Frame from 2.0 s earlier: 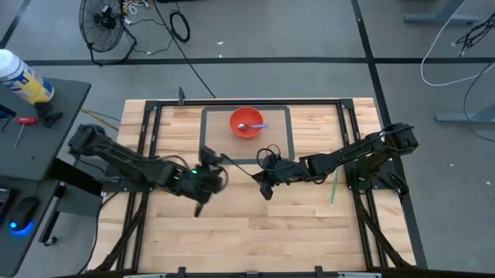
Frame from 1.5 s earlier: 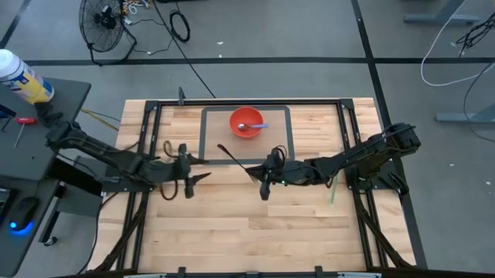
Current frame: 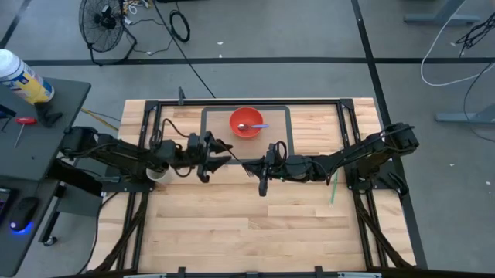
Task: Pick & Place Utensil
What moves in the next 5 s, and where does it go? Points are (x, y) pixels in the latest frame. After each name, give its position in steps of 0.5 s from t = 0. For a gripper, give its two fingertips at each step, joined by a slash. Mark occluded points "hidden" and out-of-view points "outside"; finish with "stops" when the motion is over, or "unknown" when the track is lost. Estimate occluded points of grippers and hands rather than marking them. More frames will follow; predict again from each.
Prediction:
black fork: (234, 158) (235, 156) (235, 155) (235, 155) (235, 154) (234, 134) (240, 110) (241, 109) (239, 110) (238, 108) (238, 105)
robot's left gripper: (233, 147)/(232, 156) (232, 147)/(232, 150) (232, 148)/(232, 150) (232, 145)/(232, 148) (232, 147)/(232, 147) (231, 130)/(231, 130) (238, 103)/(238, 103) stops
robot's right gripper: (243, 164)/(243, 164) (243, 162)/(243, 162) (243, 162)/(243, 161) (243, 162)/(243, 161) (243, 162)/(243, 161) (251, 153)/(256, 144) (250, 161)/(255, 151) (251, 168)/(256, 158) stops

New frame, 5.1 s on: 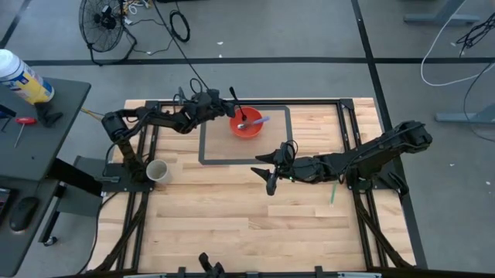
black fork: (238, 105) (237, 106) (238, 109) (237, 110) (236, 110) (240, 113) stops
robot's left gripper: (237, 100)/(237, 100) (236, 102)/(237, 102) (238, 107)/(238, 107) (234, 103)/(234, 102) (232, 103)/(232, 103) (233, 108)/(234, 108) (236, 108)/(236, 108) (234, 110)/(235, 109) (234, 111)/(236, 110) (231, 113)/(233, 113) (223, 135)/(225, 136)

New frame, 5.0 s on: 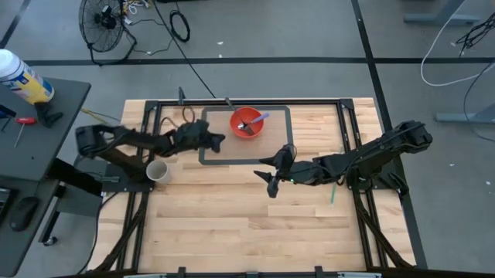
white cup: (159, 172) (159, 172) (159, 172) (159, 172) (159, 172) hidden hidden hidden hidden (178, 171) (179, 171)
robot's left gripper: (223, 135)/(225, 136) (217, 156)/(217, 157) (185, 165)/(185, 167) (165, 165)/(171, 173) (161, 169)/(168, 176) (165, 171)/(170, 176) (175, 175)/(175, 176) (181, 177)/(182, 178) (182, 175)/(183, 181) (164, 168)/(172, 178) (165, 195)/(175, 202)
robot's right gripper: (254, 171)/(259, 161) (254, 168)/(259, 157) (251, 170)/(256, 157) (244, 177)/(248, 162) stops

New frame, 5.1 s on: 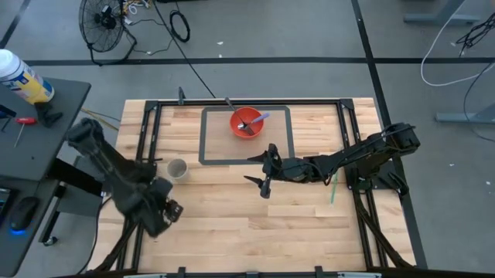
white cup: (179, 171) (179, 171) (179, 171) (179, 171) (179, 171) (179, 171) (179, 171) (181, 170) (184, 168) (196, 173) (209, 179)
robot's left gripper: (164, 198)/(174, 205) (166, 194)/(181, 199) (174, 189)/(189, 196) (170, 184)/(184, 192) (165, 183)/(179, 191) (168, 181)/(185, 188) (174, 175)/(190, 182) (178, 169)/(194, 178) (181, 162)/(197, 171) (184, 161)/(197, 168) (202, 165)/(214, 177)
robot's right gripper: (244, 176)/(247, 160) (244, 175)/(247, 159) (244, 176)/(248, 160) (244, 176)/(248, 160) (244, 176)/(248, 160) (244, 176)/(248, 160) (244, 177)/(248, 161) (244, 177)/(248, 160) (244, 177)/(248, 161) (244, 177)/(248, 160) (237, 185)/(238, 167)

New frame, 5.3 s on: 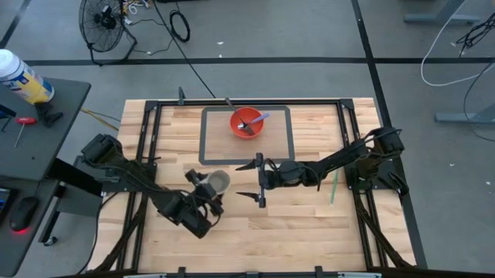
white cup: (217, 183) (235, 190) (241, 189) (243, 187) (244, 187) (243, 186) (252, 165) (268, 127) (279, 98) stops
robot's left gripper: (215, 172)/(226, 186) (237, 181)/(242, 198) (242, 177)/(248, 195) (242, 178)/(248, 196) (243, 180)/(248, 197) (243, 179)/(249, 198) (222, 181)/(226, 203) (205, 174)/(212, 194) (204, 172)/(212, 191) stops
robot's right gripper: (236, 192)/(236, 170) (238, 202)/(234, 179) (238, 201)/(235, 180) (239, 199)/(236, 179) (239, 198)/(236, 178) (239, 198)/(236, 178) (242, 189)/(240, 169) (260, 130)/(268, 115) (273, 97)/(285, 87) (272, 97)/(283, 91) (276, 98)/(287, 92)

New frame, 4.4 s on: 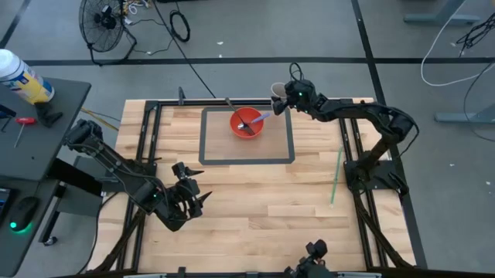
white cup: (279, 96) (282, 99) (282, 100) (282, 101) (280, 103) stops
robot's right gripper: (272, 97)/(283, 90) (275, 101)/(287, 94) (275, 100)/(287, 93) (275, 102)/(286, 96) (272, 104)/(285, 97) (274, 107)/(288, 99) (274, 106)/(288, 99) (274, 108)/(287, 101) (276, 112)/(290, 105) (276, 115)/(288, 107) (280, 120)/(292, 111)

